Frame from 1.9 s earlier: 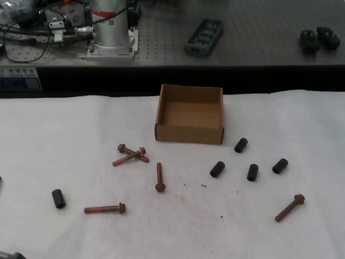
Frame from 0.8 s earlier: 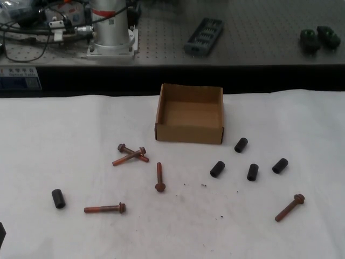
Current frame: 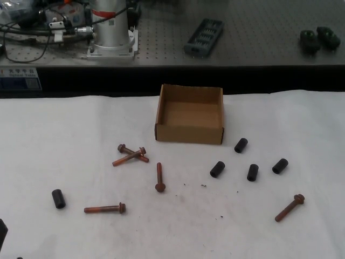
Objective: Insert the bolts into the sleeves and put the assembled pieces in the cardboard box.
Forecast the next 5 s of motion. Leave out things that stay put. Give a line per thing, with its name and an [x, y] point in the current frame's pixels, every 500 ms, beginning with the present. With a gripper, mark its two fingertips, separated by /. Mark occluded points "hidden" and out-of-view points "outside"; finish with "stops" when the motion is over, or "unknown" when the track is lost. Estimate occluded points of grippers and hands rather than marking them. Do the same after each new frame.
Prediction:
black cylindrical sleeve: [217, 169] [217, 169] [217, 169] [217, 169] [217, 169] [217, 169] [217, 169] [219, 171] hidden [185, 183] [177, 191]
left gripper: [4, 223]/[20, 258] [31, 240]/[44, 258] outside [84, 76]/[80, 97] [137, 112]/[137, 129] [196, 111]/[188, 137] [224, 137]/[209, 158] [227, 157]/[210, 174] [229, 163]/[212, 179] [217, 149]/[201, 167] [180, 139]/[166, 158]

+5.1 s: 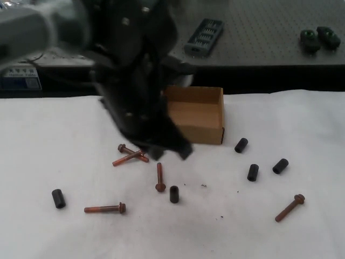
black cylindrical sleeve: [175, 194] [175, 194] [175, 194] hidden hidden hidden [174, 234] [150, 241] [125, 249] [106, 255] hidden
left gripper: [169, 138]/[156, 158] [172, 158]/[156, 184] [174, 171]/[163, 199] [174, 182]/[168, 210] [183, 186]/[178, 212] [188, 187]/[182, 208] [179, 206]/[166, 232] [169, 217]/[155, 242] [158, 229]/[144, 251] [149, 238]/[134, 258] [143, 240]/[128, 258]

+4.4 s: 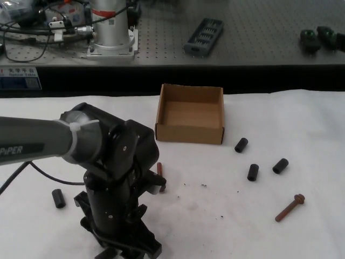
black cylindrical sleeve: [106, 255] hidden hidden hidden hidden hidden [131, 239] [80, 230] [57, 245] hidden hidden
left gripper: [150, 237]/[135, 258] [144, 239]/[129, 258] [139, 241]/[124, 258] [133, 243]/[119, 258] [166, 256]/[157, 258] [168, 254]/[158, 257] [144, 232]/[135, 241] [98, 213]/[95, 226] [75, 229]/[80, 242] [81, 237]/[86, 250] [80, 238]/[86, 251]
right gripper: [337, 40]/[344, 54] [337, 41]/[344, 55] [336, 42]/[344, 57] [336, 44]/[344, 58] [335, 47]/[344, 61] [330, 49]/[343, 64] [327, 95]/[342, 109] [314, 167]/[334, 180] [290, 181]/[315, 196] [283, 195]/[308, 210] [287, 200]/[304, 211]

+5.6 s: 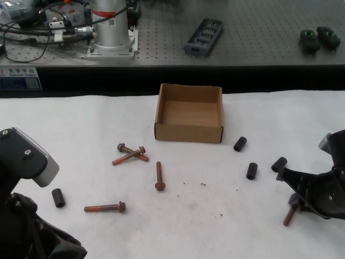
black cylindrical sleeve: hidden hidden hidden hidden hidden hidden hidden hidden [96, 215] [122, 168] [148, 174]
rusty flange bolt: [293, 209] [245, 202] [258, 209] [280, 223] [284, 227] [282, 228] [280, 229] [253, 209] [232, 181] [258, 148] [253, 138]
left gripper: [78, 243]/[83, 257] [78, 243]/[83, 257] [79, 242]/[84, 255] [79, 241]/[84, 254] [79, 241]/[84, 254] [79, 241]/[84, 254] [79, 241]/[84, 254] [85, 229]/[92, 240] [98, 207]/[106, 218] [124, 162]/[134, 172] [152, 167]/[161, 179]
right gripper: [291, 202]/[301, 208] [242, 186]/[241, 194] [255, 196]/[252, 202] [277, 213]/[273, 219] [280, 218]/[276, 224] [279, 220]/[274, 226] [277, 222]/[273, 228] [249, 199]/[245, 206] [228, 169]/[223, 177] [257, 135]/[249, 144] [253, 126]/[244, 136]

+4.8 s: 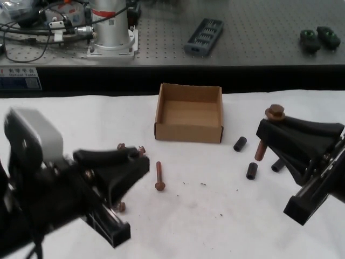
black cylindrical sleeve: [134, 160] [170, 194] [173, 205] [177, 207] [179, 205] [182, 207] [186, 212] [185, 214] stops
rusty flange bolt: [269, 132] [229, 147] [204, 151] [190, 166] [187, 175] [186, 175] [185, 178] [185, 181] [184, 181] [184, 174] [184, 183]
left gripper: [137, 154]/[147, 165] [174, 187]/[181, 200] [176, 198]/[183, 211] [180, 199]/[186, 212] [182, 196]/[188, 210] [186, 199]/[192, 213] [190, 203]/[195, 218] [190, 206]/[194, 221] stops
right gripper: [270, 120]/[259, 129] [229, 136]/[220, 147] [203, 138]/[197, 150] [189, 153]/[184, 165] [185, 162]/[182, 174] [185, 162]/[181, 175] [184, 165]/[180, 177] [183, 167]/[180, 180] [184, 168]/[180, 180] [184, 161]/[180, 174] [183, 170]/[180, 183]

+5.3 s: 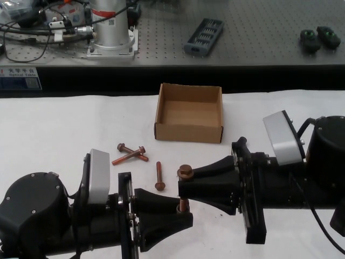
black cylindrical sleeve: [183, 214] [183, 215] [183, 217] [183, 217] [182, 215] [165, 197] [138, 137] [140, 99] hidden hidden [185, 108]
rusty flange bolt: [184, 189] [183, 196] [183, 203] [183, 202] [182, 201] [165, 202] [138, 144] [146, 100] [165, 91] [187, 89] [185, 109]
left gripper: [188, 206]/[191, 220] [187, 207]/[190, 222] [187, 208]/[190, 224] [187, 209]/[191, 225] [187, 205]/[190, 222] [169, 188]/[172, 203] [141, 131]/[146, 141] [153, 88]/[153, 98] [170, 81]/[167, 91] [191, 81]/[187, 90] [190, 106]/[184, 113]
right gripper: [183, 176]/[180, 189] [181, 184]/[178, 197] [181, 192]/[178, 206] [181, 183]/[179, 206] [179, 166]/[180, 200] [186, 158]/[189, 193] [225, 130]/[215, 162] [262, 114]/[251, 141] [295, 123]/[286, 139] [294, 158]/[286, 171] [294, 158]/[286, 171]

